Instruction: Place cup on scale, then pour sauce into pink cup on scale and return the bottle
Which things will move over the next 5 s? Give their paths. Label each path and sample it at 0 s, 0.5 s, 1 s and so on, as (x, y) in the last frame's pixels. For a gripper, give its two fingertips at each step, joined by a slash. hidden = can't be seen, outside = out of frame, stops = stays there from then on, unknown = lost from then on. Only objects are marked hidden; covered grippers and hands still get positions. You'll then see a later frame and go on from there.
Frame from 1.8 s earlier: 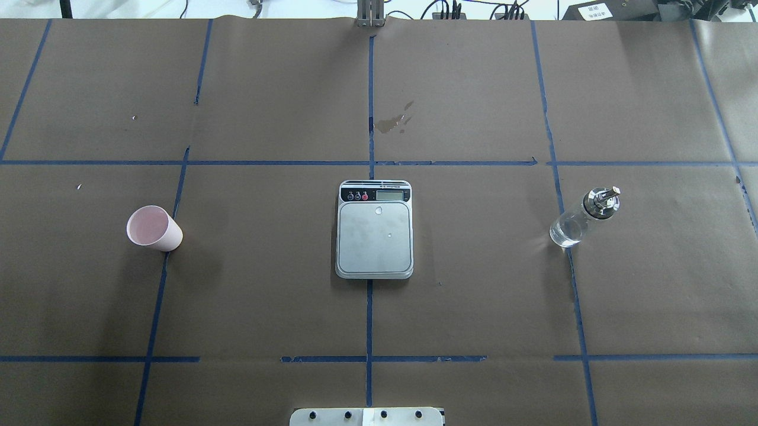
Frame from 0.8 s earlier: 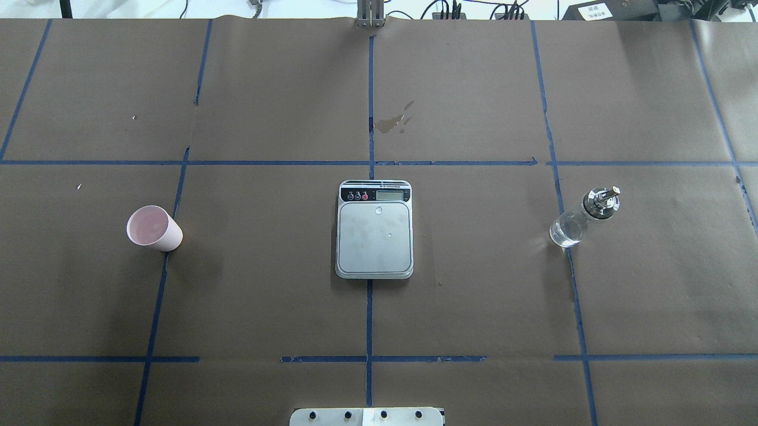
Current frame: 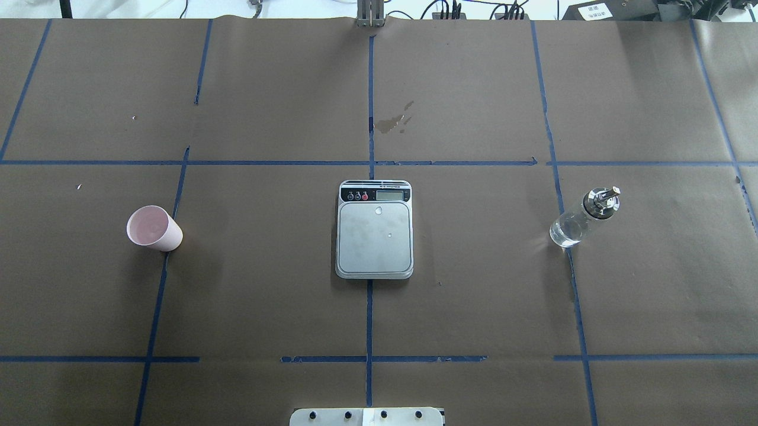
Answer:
pink cup: (154, 228) (154, 228) (154, 228) (154, 228) (154, 228) (155, 230) (186, 215) (252, 205) (348, 220) (368, 225) (378, 228)
robot's left gripper: outside (3, 124)/(43, 137) (77, 187)/(119, 190) (100, 212)/(136, 214) (120, 226)/(144, 229) (135, 229)/(136, 230) (142, 221)/(143, 221) (233, 196)/(234, 196) (330, 216)/(332, 216) (352, 221)/(354, 221) (358, 223)/(360, 223)

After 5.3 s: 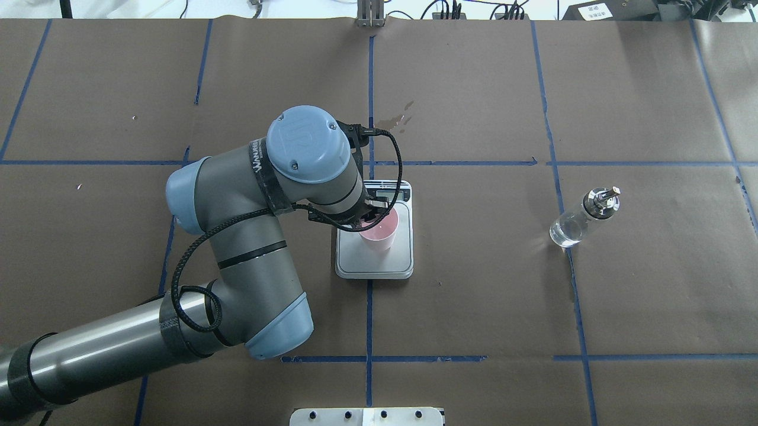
robot's left gripper: (358, 224)/(359, 223) (355, 224)/(358, 224) (346, 224)/(359, 224) (266, 175)/(311, 178) (121, 125)/(177, 133) outside/(21, 113) outside outside stops
robot's right gripper: outside outside outside outside outside outside (725, 143)/outside (646, 194)/(699, 193) (609, 250)/(660, 248) (566, 258)/(613, 258) (559, 251)/(604, 250)

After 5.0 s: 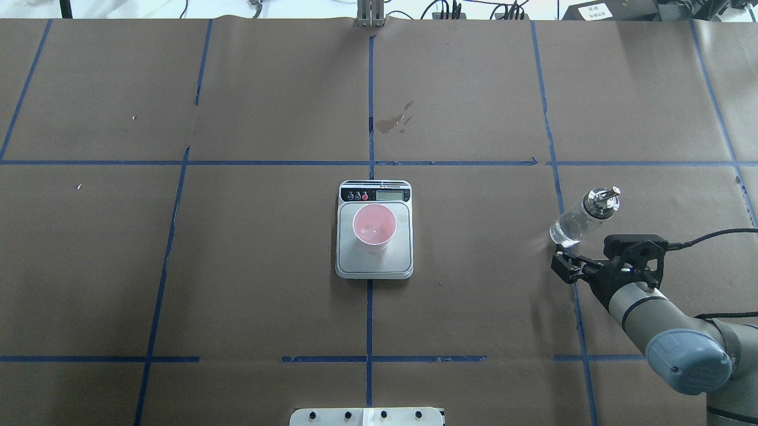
clear glass bottle with metal spout: (583, 218) (583, 218) (583, 218) (582, 217) (582, 216) (582, 215) (579, 195) (576, 175) (577, 170) (575, 177) (558, 178)
robot's right gripper: (559, 250)/(604, 250) (557, 243)/(601, 241) (557, 229)/(602, 227) (557, 217)/(603, 214) (559, 211)/(604, 209) (564, 205)/(596, 203) (556, 187)/(589, 185) (551, 166)/(586, 161) (554, 163)/(590, 156) (553, 171)/(588, 163) (523, 169)/(558, 158)

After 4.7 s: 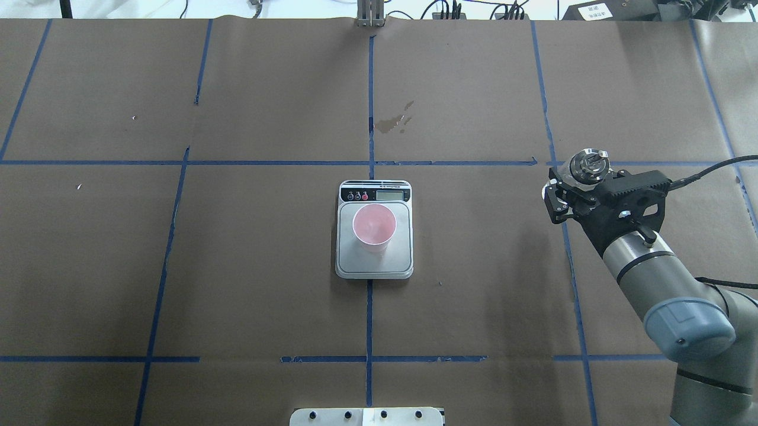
clear glass bottle with metal spout: (574, 179) (544, 177) (510, 173) (500, 171) (487, 167) (470, 164) (465, 160) (461, 156) stops
robot's right gripper: (544, 172)/(579, 163) (508, 167)/(542, 154) (482, 170)/(511, 151) (477, 172)/(498, 150) (466, 169)/(479, 147) (455, 169)/(461, 147) (450, 165)/(451, 144) (449, 161)/(443, 142) stops

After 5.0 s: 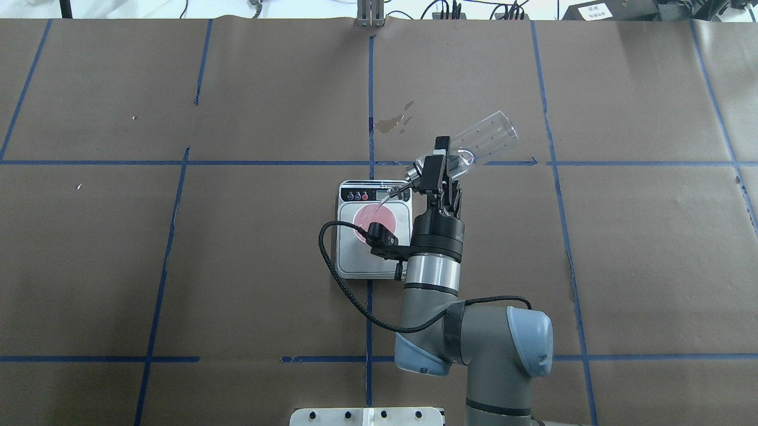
clear glass bottle with metal spout: (463, 151) (464, 150) (464, 150) (465, 150) (466, 159) (467, 169) (470, 179) (492, 192) (533, 205) (552, 212) (558, 216)
robot's right gripper: (452, 158)/(443, 139) (453, 157)/(444, 138) (452, 156)/(443, 138) (453, 156)/(444, 137) (454, 163)/(456, 141) (446, 172)/(462, 148) (445, 180)/(477, 159) (465, 186)/(501, 177) (525, 204)/(559, 197) (536, 210)/(569, 208) (543, 211)/(575, 209)

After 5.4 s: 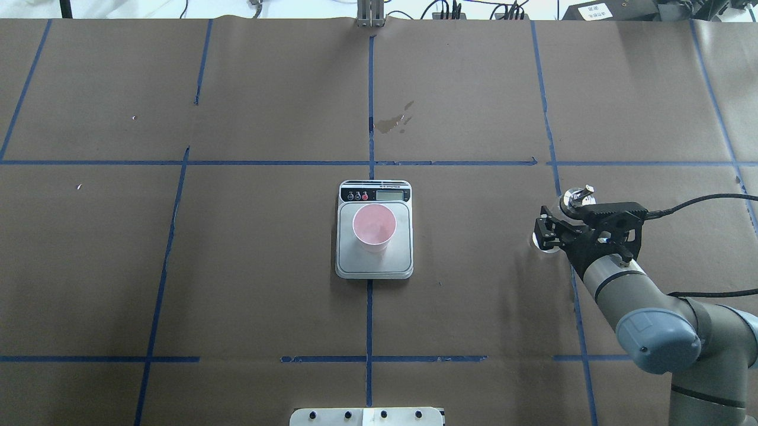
robot's right gripper: (545, 212)/(578, 210) (545, 213)/(578, 210) (541, 213)/(588, 210) (543, 213)/(590, 210) (554, 220)/(601, 216) (551, 227)/(598, 223) (548, 247)/(595, 241) (580, 273)/(628, 264) (619, 260)/(666, 249) (687, 217)/(733, 203) outside

